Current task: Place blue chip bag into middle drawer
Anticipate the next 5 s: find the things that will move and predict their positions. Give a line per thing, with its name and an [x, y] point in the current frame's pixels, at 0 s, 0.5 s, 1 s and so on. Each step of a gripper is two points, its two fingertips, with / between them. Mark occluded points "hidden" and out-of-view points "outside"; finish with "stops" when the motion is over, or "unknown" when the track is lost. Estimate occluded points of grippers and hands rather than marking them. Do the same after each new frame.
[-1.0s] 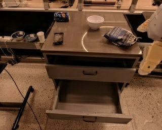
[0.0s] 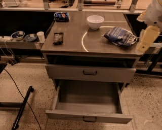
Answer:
blue chip bag: [121, 37] [121, 37] [121, 37] [120, 37] [118, 38] [120, 34] [122, 30] [123, 35] [119, 46] [121, 54] [120, 58]
robot gripper with yellow fingers: [138, 53]/[137, 19] [125, 43]/[131, 19] [118, 41]/[128, 21] [117, 42]/[124, 29] [116, 41]/[119, 35] [118, 38]/[121, 32] [121, 34]/[123, 28] [121, 39]/[123, 33] [118, 51]/[120, 45] [121, 59]/[123, 53] [120, 64]/[121, 58]

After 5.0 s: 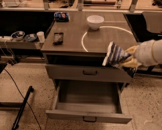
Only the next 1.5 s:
blue chip bag: [120, 58] [117, 80] [113, 95] [102, 99]
robot gripper with yellow fingers: [120, 64]/[121, 58] [118, 85]/[119, 79] [114, 99]/[114, 93] [103, 103]/[103, 98]

